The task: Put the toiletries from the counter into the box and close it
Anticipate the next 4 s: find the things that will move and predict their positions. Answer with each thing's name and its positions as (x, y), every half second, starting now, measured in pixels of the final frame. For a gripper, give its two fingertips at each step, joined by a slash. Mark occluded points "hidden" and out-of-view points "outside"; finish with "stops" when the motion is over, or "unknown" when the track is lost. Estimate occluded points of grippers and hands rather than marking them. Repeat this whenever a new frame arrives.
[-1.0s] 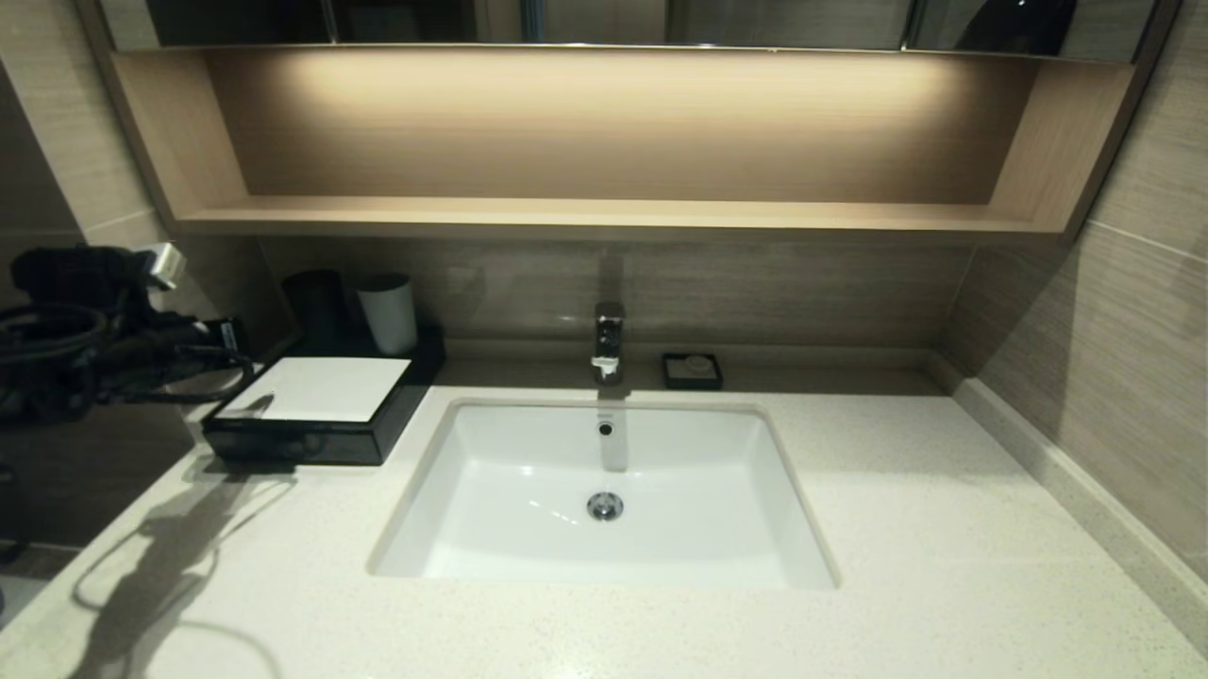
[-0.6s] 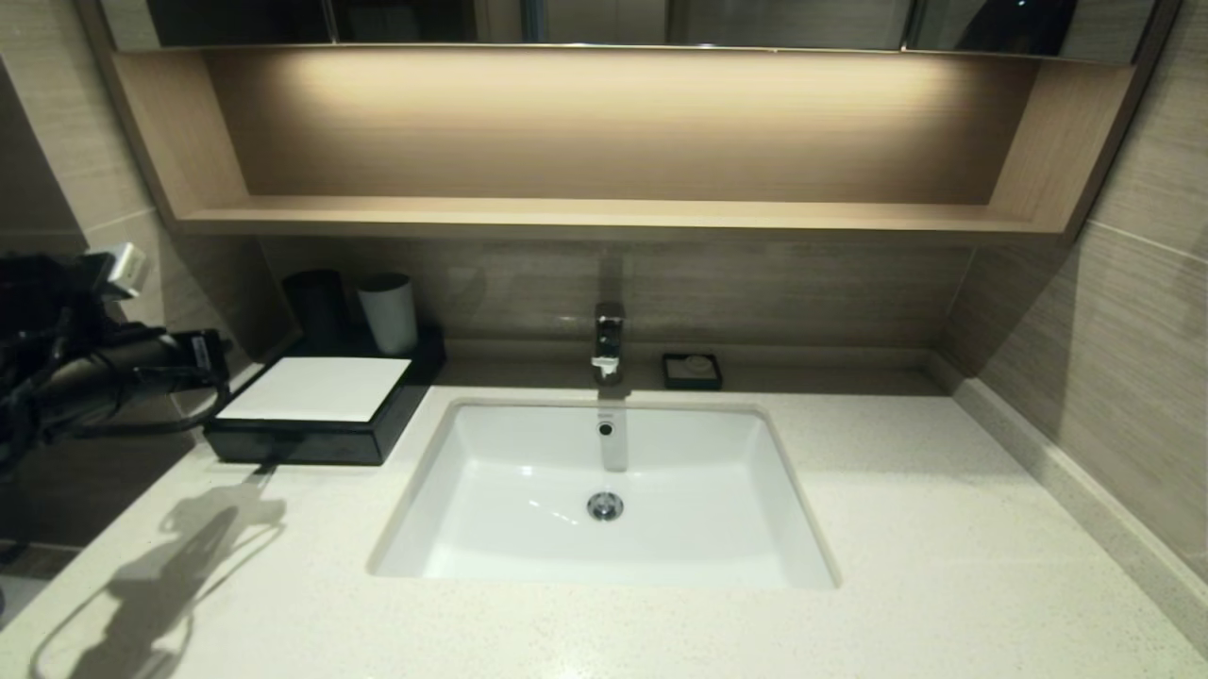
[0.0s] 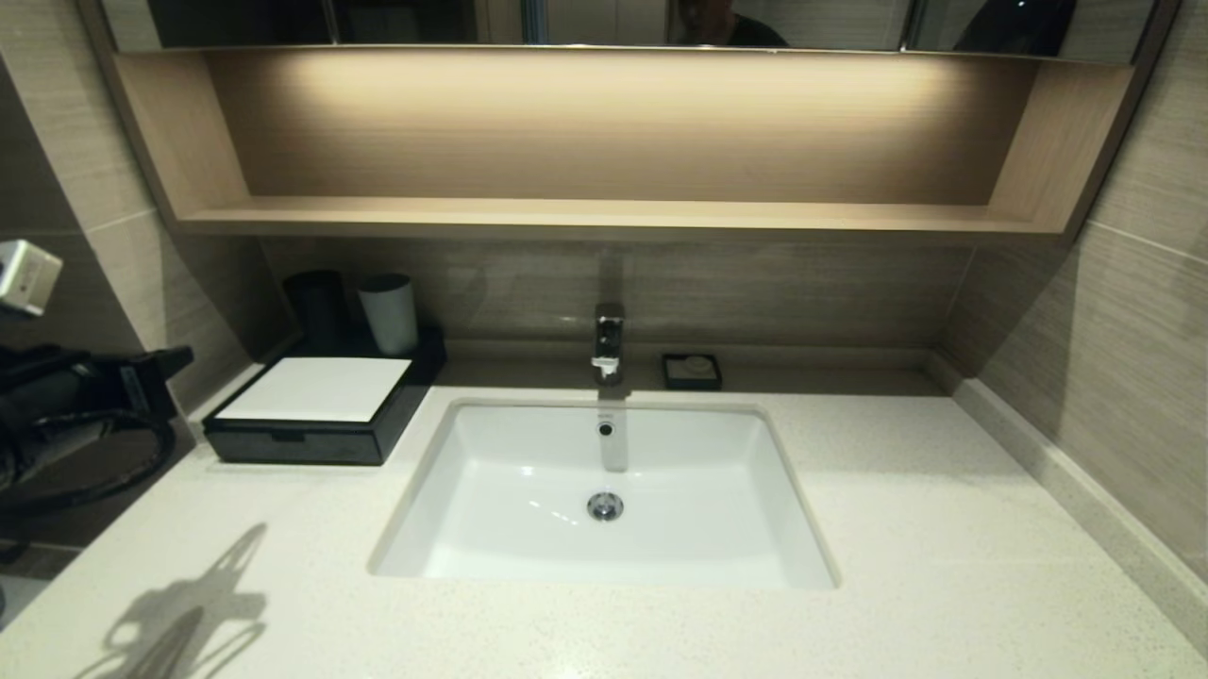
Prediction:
robot's left gripper: (186, 357)/(188, 357) (145, 405)/(148, 405) (115, 488)/(119, 488) (87, 597)/(91, 598) outside outside outside outside outside

